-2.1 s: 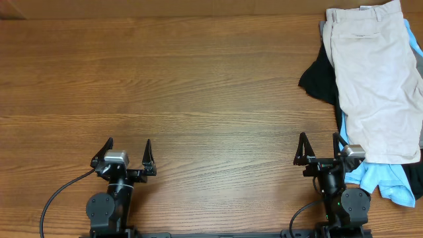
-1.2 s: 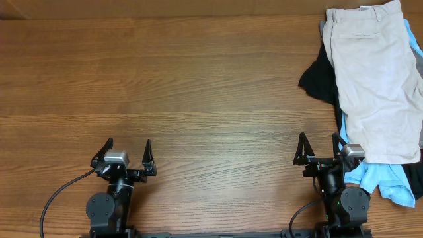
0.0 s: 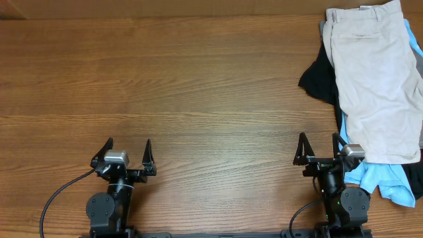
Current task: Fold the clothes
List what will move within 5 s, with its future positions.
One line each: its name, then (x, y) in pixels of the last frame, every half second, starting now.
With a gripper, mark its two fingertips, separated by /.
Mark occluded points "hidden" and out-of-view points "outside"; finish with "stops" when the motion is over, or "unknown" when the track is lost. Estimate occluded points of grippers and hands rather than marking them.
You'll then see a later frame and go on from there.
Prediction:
robot's left gripper: (113, 139)/(149, 141) (113, 139)/(148, 141) (111, 140)/(146, 140) (118, 138)/(153, 142) (123, 126)/(158, 133) (132, 92)/(164, 98) (131, 74)/(162, 81) (136, 79)/(165, 83) (132, 74)/(161, 78) (130, 72)/(161, 76) (128, 65)/(160, 70)
robot's right gripper: (301, 134)/(333, 134) (302, 134)/(333, 134) (302, 134)/(333, 134) (301, 134)/(332, 135) (306, 128)/(340, 128) (306, 102)/(342, 104) (296, 44)/(329, 49) (323, 39)/(352, 46) (328, 64)/(347, 69) (344, 70)/(347, 71) (348, 54)/(348, 54)

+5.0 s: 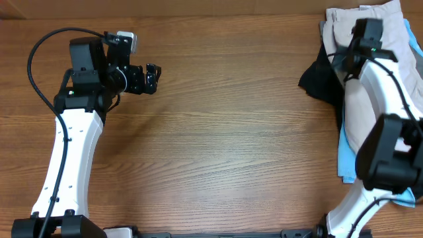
beige shorts: (376, 81) (357, 87) (323, 100) (302, 109) (300, 109) (288, 107) (252, 103) (240, 99) (235, 100) stops
robot's left gripper: (128, 65)/(160, 70) (127, 61)/(159, 65) (159, 73)/(185, 93) (185, 75)/(204, 100) (205, 73)/(216, 91) (198, 58)/(198, 59) (178, 34)/(178, 34) (175, 31)/(175, 31) (171, 30)/(171, 30) (168, 29)/(168, 30) (161, 29)/(161, 29)
robot's right gripper: (347, 57)/(348, 57) (311, 39)/(311, 39) (246, 54)/(246, 54) (238, 61)/(238, 61) (231, 64)/(232, 64) (237, 65)/(237, 65) (240, 72)/(245, 71) (215, 89)/(220, 89) (215, 114)/(228, 109) (219, 128)/(231, 122) (243, 114)/(243, 114)

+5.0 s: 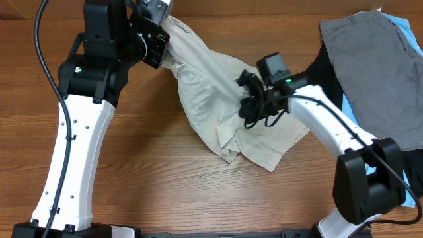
beige shorts: (232, 100) (233, 61) (210, 63) (217, 55) (227, 33) (220, 48) (207, 72) (204, 85) (197, 105) (197, 107) (197, 109)
robot's left gripper: (162, 29)/(162, 29) (133, 6)/(133, 6) (101, 17)/(101, 17) outside outside (125, 46)/(125, 46) (122, 81)/(122, 81) (132, 109)/(133, 109) (145, 152)/(145, 152) (143, 159)/(150, 158) (154, 166)/(155, 166)
robot's right gripper: (241, 115)/(241, 115) (290, 49)/(291, 48) (331, 31)/(332, 31) outside outside (286, 41)/(286, 41) (274, 54)/(274, 54) (282, 105)/(282, 105) (275, 150)/(275, 150) (264, 158)/(281, 162) (262, 163)/(274, 165)

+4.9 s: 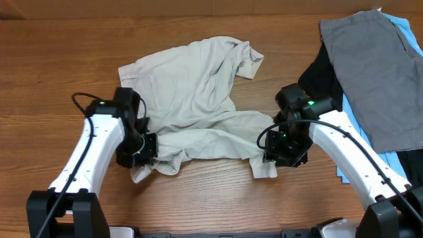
beige shorts: (197, 108) (197, 111) (199, 114) (201, 123) stops
robot's left gripper: (152, 164)/(152, 164) (156, 172)/(157, 172) (149, 155)/(166, 153) (162, 119)/(167, 119) (188, 153)/(190, 153) (210, 166)/(212, 167) (187, 124)/(199, 126) (142, 96)/(161, 94) (139, 95)/(158, 93) (140, 100)/(159, 98) (135, 102)/(155, 100)
robot's right gripper: (264, 162)/(276, 165) (259, 168)/(262, 168) (268, 131)/(286, 135) (280, 116)/(297, 121) (282, 114)/(300, 119) (281, 111)/(300, 115) (276, 81)/(294, 85) (258, 48)/(274, 52) (253, 49)/(268, 53) (235, 43)/(249, 47) (235, 65)/(249, 68)

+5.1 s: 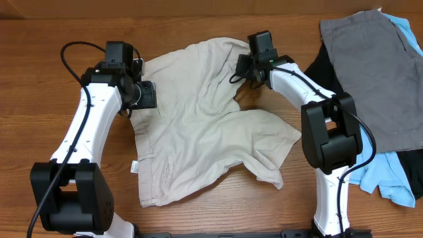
beige shorts: (201, 124) (206, 121) (208, 121) (208, 121) (208, 121) (213, 117) (221, 113) (221, 113) (221, 113) (218, 108) (210, 100)
robot's left gripper: (135, 102)/(154, 100) (135, 102)/(153, 100) (134, 102)/(153, 100) (132, 98)/(151, 97) (131, 98)/(150, 96) (131, 98)/(150, 96) (129, 85)/(150, 84) (141, 75)/(162, 76) (142, 65)/(161, 67) (155, 59)/(156, 59) (129, 24)/(147, 23)
robot's right gripper: (239, 66)/(251, 69) (276, 84)/(277, 84) (267, 60)/(287, 65) (260, 44)/(279, 44) (256, 54)/(270, 54) (265, 35)/(266, 35) (283, 19)/(307, 28) (276, 49)/(302, 57) (269, 58)/(291, 64) (264, 60)/(285, 64) (263, 54)/(285, 59)

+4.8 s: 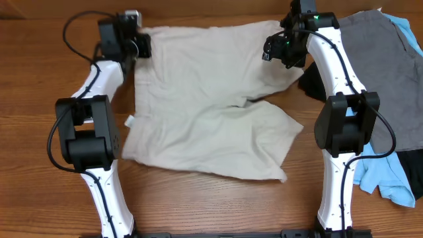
beige shorts: (212, 101) (208, 97) (207, 97) (207, 97) (207, 97) (207, 97) (207, 97) (207, 97) (207, 97) (208, 97) (213, 85)
robot's left gripper: (146, 36)/(148, 36) (114, 40)/(141, 35) (77, 45)/(113, 30) (82, 108)/(114, 82) (115, 151)/(135, 124) (125, 163)/(141, 139) (131, 148)/(131, 148) (131, 148)/(131, 148) (131, 149)/(131, 148) (130, 151)/(130, 151) (125, 129)/(125, 129)
robot's right gripper: (263, 57)/(285, 61) (271, 33)/(301, 41) (311, 23)/(348, 43) (311, 74)/(345, 98) (285, 129)/(313, 153) (280, 136)/(305, 158) (259, 160)/(276, 177) (259, 165)/(272, 187) (261, 156)/(271, 176) (277, 170)/(277, 170) (296, 144)/(296, 144)

